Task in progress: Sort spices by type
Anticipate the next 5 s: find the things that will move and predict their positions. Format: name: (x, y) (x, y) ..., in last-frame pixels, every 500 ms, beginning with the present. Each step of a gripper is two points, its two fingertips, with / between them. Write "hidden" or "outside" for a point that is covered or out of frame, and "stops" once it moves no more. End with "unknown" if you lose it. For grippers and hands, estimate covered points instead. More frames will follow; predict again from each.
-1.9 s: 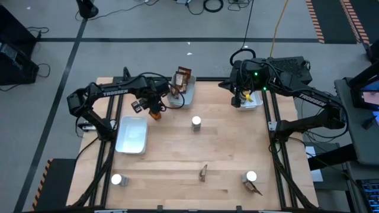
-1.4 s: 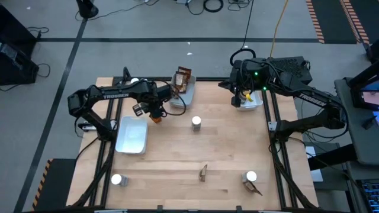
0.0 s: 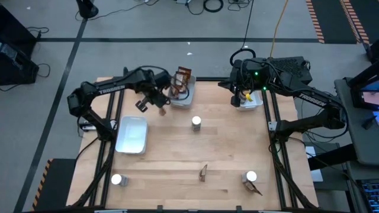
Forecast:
brown and orange spice packet: (162, 107) (168, 101) (173, 95) (176, 92) (176, 93) stops
robot's left gripper: (157, 102)/(157, 102) (169, 86)/(169, 86) (172, 84)/(172, 84) (171, 85)/(171, 85) (170, 90)/(170, 90) (167, 89)/(167, 89) (168, 92)/(168, 92) (170, 91)/(170, 93) (169, 86)/(169, 92) (174, 110)/(174, 116) (182, 137)/(182, 144)
robot's right gripper: (218, 85)/(218, 85) (218, 85)/(218, 85) (218, 85)/(218, 85) (218, 85)/(218, 85) (219, 85)/(219, 85) (219, 86)/(219, 86) (219, 86)/(219, 86) (219, 86)/(219, 86) (219, 86)/(219, 86) (219, 89)/(219, 89) (222, 117)/(222, 117)

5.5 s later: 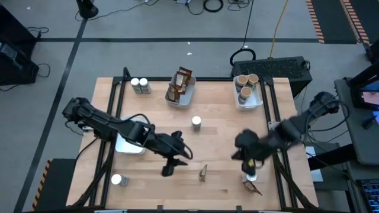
robot's left gripper: (189, 157)/(187, 165) (205, 160)/(206, 167) (208, 159)/(211, 166) (203, 155)/(208, 161) (206, 163)/(211, 168) (204, 164)/(209, 169) (205, 167)/(210, 172) (202, 168)/(207, 173) (202, 173)/(203, 174) (201, 171)/(201, 171) (195, 143)/(195, 143)
robot's right gripper: (232, 158)/(232, 158) (239, 173)/(239, 173) (242, 175)/(242, 175) (242, 175)/(242, 175) (242, 175)/(242, 175) (242, 175)/(242, 175) (242, 175)/(242, 175) (242, 175)/(242, 175) (241, 175)/(241, 175) (241, 175)/(241, 175) (244, 177)/(244, 177)

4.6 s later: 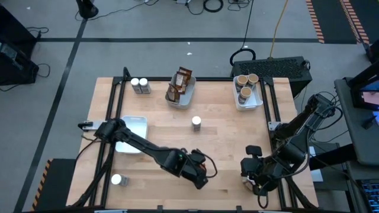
brown and orange spice packet: (201, 169) hidden (188, 91) (184, 75) (185, 79) (187, 84) stops
robot's left gripper: (200, 168)/(201, 168) (195, 134)/(195, 134) (189, 88)/(189, 88) (181, 67)/(181, 67) (185, 72)/(185, 72) (188, 80)/(188, 80) (189, 80)/(189, 80) (190, 78)/(191, 78) (191, 78)/(192, 78) (189, 77)/(195, 79) (192, 72)/(198, 75)
robot's right gripper: (242, 176)/(242, 176) (244, 177)/(244, 177) (230, 148)/(230, 148) (221, 124)/(221, 124) (223, 113)/(223, 113) (229, 103)/(229, 103) stops

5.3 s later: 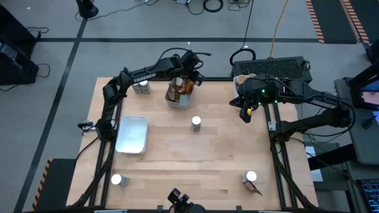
robot's left gripper: (192, 71)/(197, 75) (192, 65)/(197, 69) (198, 69)/(202, 74) (200, 74)/(203, 80) (196, 74)/(198, 81) (191, 96)/(190, 103) (192, 98)/(191, 105) (194, 97)/(194, 103) stops
robot's right gripper: (230, 104)/(230, 104) (229, 103)/(229, 103) (228, 103)/(228, 103) (228, 105)/(228, 105) (220, 127)/(220, 127) (219, 154)/(219, 154) (243, 175)/(244, 175) (253, 190)/(259, 183) (259, 199)/(267, 191) (254, 201)/(262, 193) (252, 200)/(258, 193)

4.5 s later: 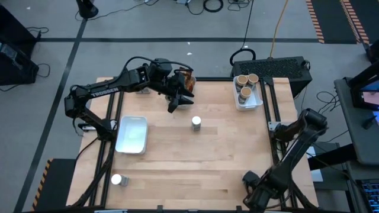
robot's left gripper: (194, 96)/(193, 103) (194, 96)/(194, 102) (194, 96)/(194, 102) (194, 96)/(194, 103) (195, 96)/(195, 102) (196, 99)/(194, 106) (193, 106)/(191, 113) (197, 126)/(193, 132) (209, 147)/(206, 154) (215, 165)/(216, 174) (230, 182)/(230, 192)
robot's right gripper: (254, 201)/(262, 193) (252, 200)/(258, 193) (255, 199)/(258, 195) (255, 197)/(255, 197) (254, 201)/(254, 201) (251, 192)/(251, 192) (246, 186)/(246, 186) (241, 184)/(241, 184) (244, 176)/(244, 176) (244, 155)/(244, 155) (243, 151)/(243, 151)

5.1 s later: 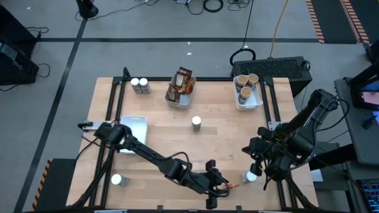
brown and orange spice packet: (230, 188) (230, 188) (230, 188) (230, 180) (222, 141) (204, 103) (187, 80) (187, 81) (187, 85) (186, 87) (186, 88)
robot's left gripper: (230, 183)/(230, 193) (231, 183)/(232, 192) (230, 184)/(231, 192) (232, 181)/(232, 182) (225, 148)/(225, 148) (199, 87)/(199, 87) (189, 76)/(189, 76) (189, 79)/(189, 79) (190, 83)/(190, 83) (190, 85)/(190, 85) (190, 90)/(190, 90)
robot's right gripper: (243, 150)/(243, 150) (242, 149)/(242, 149) (243, 148)/(243, 148) (244, 146)/(244, 146) (245, 142)/(245, 142) (242, 125)/(242, 125) (241, 113)/(241, 113) (249, 102)/(249, 102) (248, 103)/(248, 103) (243, 105)/(243, 105) (243, 105)/(243, 105)

